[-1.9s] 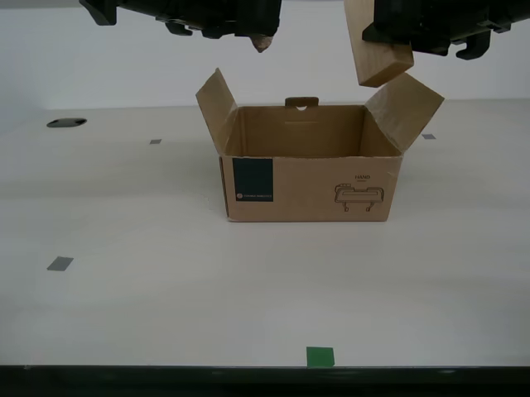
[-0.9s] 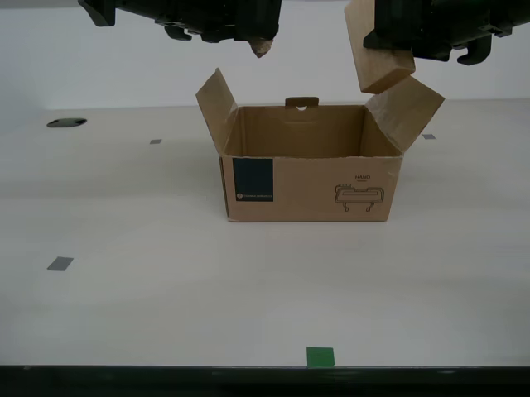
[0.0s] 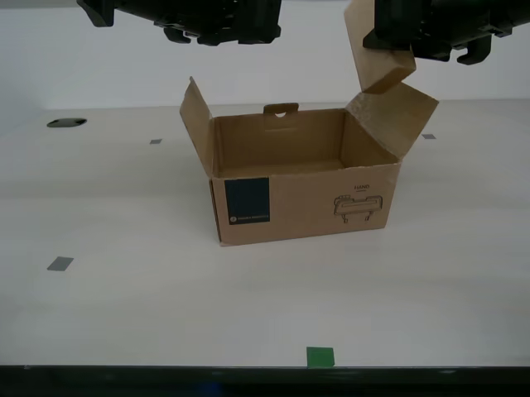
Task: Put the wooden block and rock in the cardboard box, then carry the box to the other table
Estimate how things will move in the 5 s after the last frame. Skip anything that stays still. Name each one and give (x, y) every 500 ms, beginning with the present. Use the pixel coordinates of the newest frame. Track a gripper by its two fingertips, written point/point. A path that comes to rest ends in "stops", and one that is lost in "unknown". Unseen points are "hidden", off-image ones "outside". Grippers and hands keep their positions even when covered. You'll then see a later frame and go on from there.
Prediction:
wooden block: (380, 45) (244, 166) (252, 165) stops
left gripper: (280, 32)/(273, 36) (282, 32)/(273, 36) (268, 25)/(276, 18) outside outside (220, 7)/(265, 0) outside outside outside (130, 7)/(195, 0) (120, 39)/(188, 26)
right gripper: (363, 44)/(388, 52) (356, 41)/(390, 52) (359, 37)/(389, 46) outside outside outside outside outside outside (421, 4)/(454, 22) (420, 6)/(448, 23)

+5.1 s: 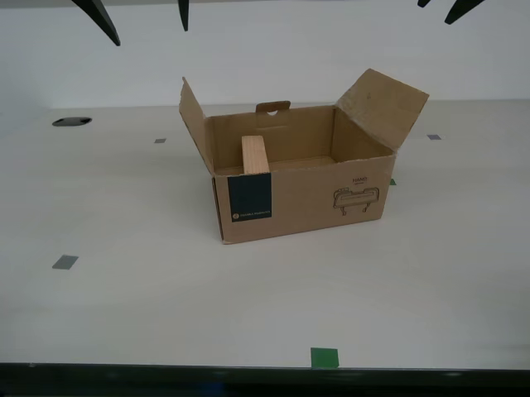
left gripper: (118, 45)/(186, 31) (123, 45)/(190, 29) (128, 44)/(193, 27) (132, 43)/(197, 26) (139, 69)/(201, 52) (146, 77)/(207, 60) (154, 85)/(212, 67) (158, 89)/(216, 70) (158, 89)/(216, 70) (171, 119)/(226, 103) (174, 138)/(225, 126)
right gripper: (420, 7)/(447, 23) (419, 8)/(451, 25) (418, 9)/(455, 26) (417, 10)/(459, 28) (409, 3)/(448, 26) (393, 26)/(429, 50) (376, 48)/(410, 74) (370, 61)/(401, 86) (362, 91)/(393, 116) (357, 93)/(388, 117) (355, 93)/(387, 117)

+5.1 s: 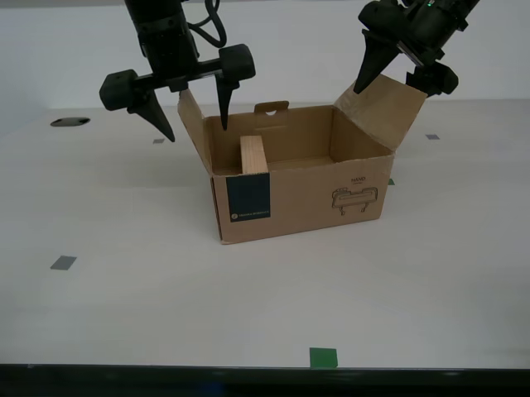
wooden block: (255, 165) (255, 165) (255, 165) (255, 165) (255, 165) (255, 165) (255, 157) (255, 147) (258, 129) (266, 118) (257, 109)
open cardboard box: (300, 164) (300, 164) (300, 164) (300, 164) (300, 164) (300, 164) (300, 156) (299, 146) (301, 128) (307, 107) (300, 101)
left gripper: (174, 141)/(225, 130) (175, 141)/(226, 130) (176, 141)/(226, 131) (178, 140)/(225, 130) (183, 136)/(224, 128) (189, 132)/(222, 127) (196, 122)/(220, 119) (204, 111)/(218, 109) (215, 93)/(221, 92) (219, 86)/(225, 85) (214, 69)/(220, 66)
right gripper: (355, 93)/(387, 117) (354, 110)/(386, 133) (351, 111)/(382, 134) (347, 98)/(376, 120) (350, 102)/(374, 119) (352, 105)/(371, 118) (356, 102)/(370, 111) (361, 97)/(370, 104) (368, 82)/(373, 86) (373, 52)/(378, 56) (372, 50)/(377, 55)

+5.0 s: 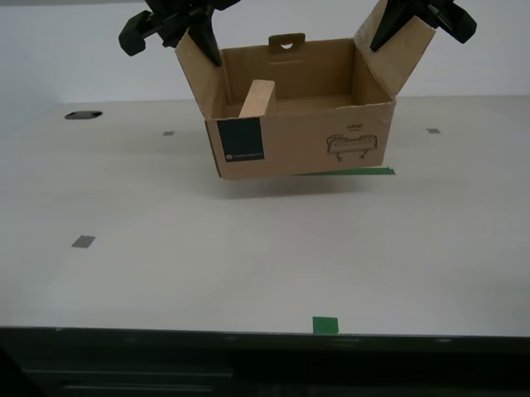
wooden block: (257, 109) (256, 109) (254, 105) (252, 105) (250, 109) (248, 109) (245, 108) (244, 108) (246, 108) (248, 108) (253, 111)
open cardboard box: (300, 101) (298, 102) (295, 99) (291, 100) (287, 104) (284, 104) (280, 103) (279, 102) (282, 102) stops
left gripper: (214, 69)/(220, 66) (212, 68)/(217, 64) (208, 63)/(213, 59) (204, 61)/(208, 58) (200, 65)/(205, 62) (198, 65)/(203, 62) (196, 65)/(201, 62) (195, 65)/(200, 62) (198, 64)/(203, 61) stops
right gripper: (372, 50)/(377, 55) (372, 51)/(377, 55) (372, 52)/(377, 56) (370, 54)/(375, 58) (364, 55)/(369, 59) (361, 55)/(366, 60) (357, 54)/(362, 58) stops

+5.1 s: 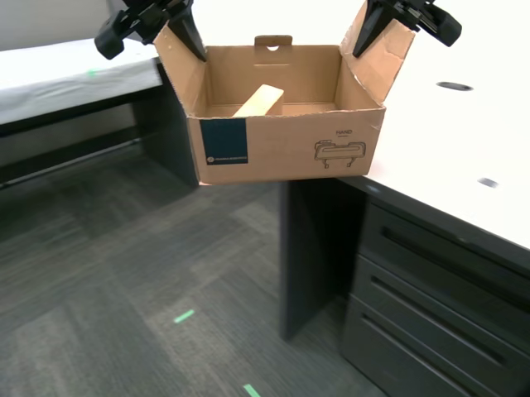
wooden block: (254, 112) (246, 119) stops
open cardboard box: (283, 106) (274, 114) stops
left gripper: (201, 65)/(206, 61) (193, 74)/(198, 71) stops
right gripper: (354, 56)/(359, 60) (346, 59)/(351, 62) stops

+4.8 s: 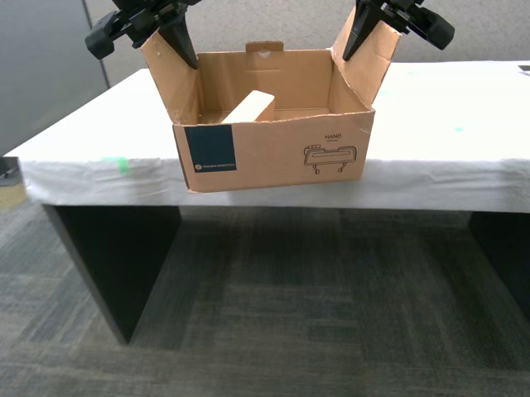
wooden block: (244, 117) (245, 118) (244, 119) (244, 119) (243, 122) (258, 116) (278, 109) (298, 101) (284, 109) (280, 122) (281, 129)
open cardboard box: (272, 112) (272, 113) (272, 114) (272, 114) (271, 116) (284, 110) (302, 101) (319, 93) (302, 103) (298, 116) (300, 122)
left gripper: (192, 71)/(197, 69) (191, 73)/(196, 70) (190, 73)/(195, 71) (190, 74)/(195, 71) (188, 77)/(193, 74) (203, 73)/(208, 71) (223, 68)/(228, 66) (243, 62)/(248, 61) (234, 65)/(238, 64) (228, 82)/(233, 81) (228, 94)/(232, 93)
right gripper: (344, 60)/(349, 64) (344, 60)/(349, 64) (343, 60)/(348, 64) (343, 60)/(348, 64) (342, 61)/(347, 64) (354, 57)/(359, 60) (370, 52)/(375, 55) (386, 46)/(390, 50) (366, 68)/(370, 71) (357, 79)/(361, 82) (357, 80)/(361, 83)

